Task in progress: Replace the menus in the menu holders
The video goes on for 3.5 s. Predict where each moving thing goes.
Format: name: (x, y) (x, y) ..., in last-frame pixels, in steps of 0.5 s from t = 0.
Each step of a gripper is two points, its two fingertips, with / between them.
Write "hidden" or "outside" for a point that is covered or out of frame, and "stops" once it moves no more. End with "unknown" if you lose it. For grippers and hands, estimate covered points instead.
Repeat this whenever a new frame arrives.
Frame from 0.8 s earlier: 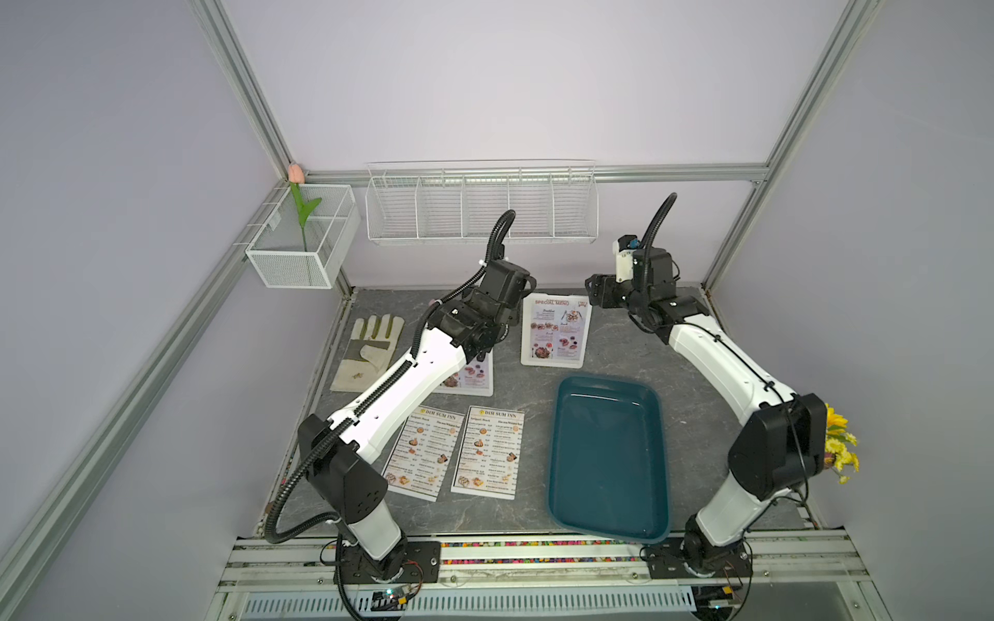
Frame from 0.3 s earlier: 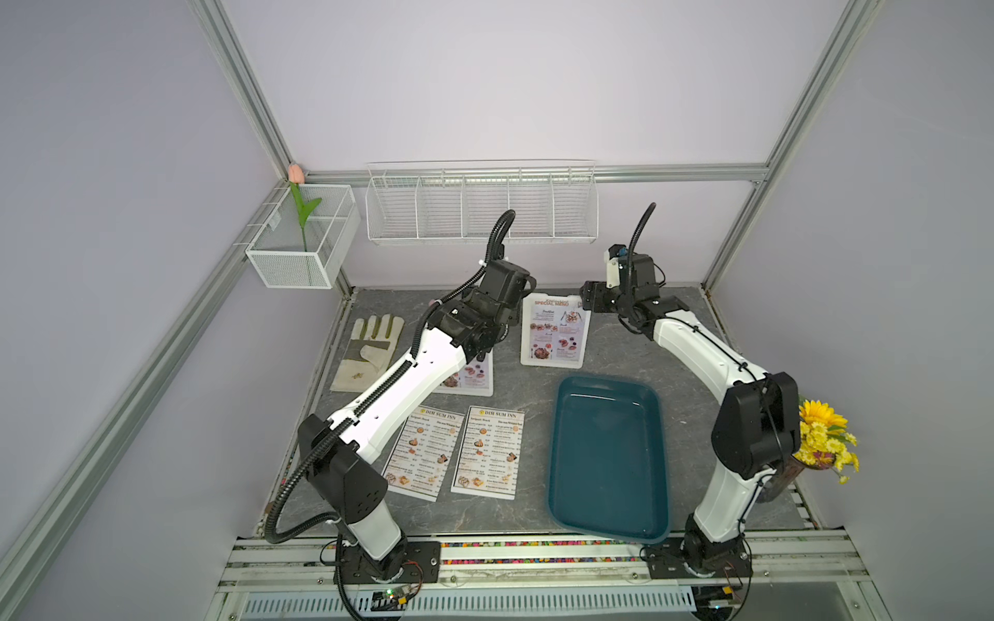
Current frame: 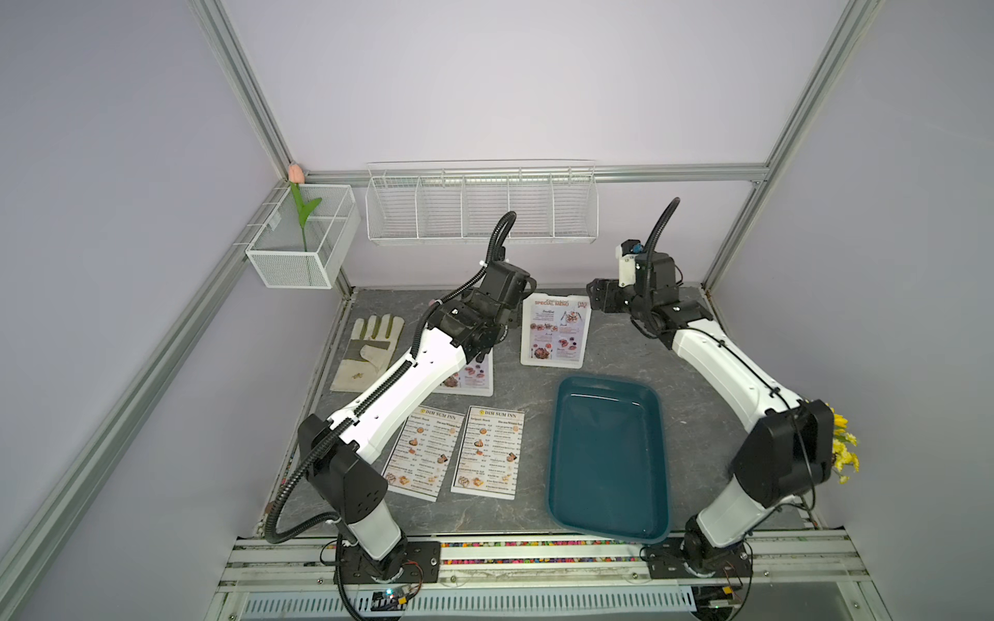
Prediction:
teal plastic tray: (609, 456) (609, 456) (609, 456) (617, 437) stops
robot's left gripper: (477, 296)/(509, 299) (438, 344)/(483, 346) (373, 399)/(415, 388) (361, 389)/(400, 377) (373, 375)/(410, 366) stops
robot's right gripper: (590, 284)/(620, 285) (615, 351)/(652, 350) (644, 390)/(681, 392) (655, 371)/(691, 375) (653, 364)/(687, 367) stops

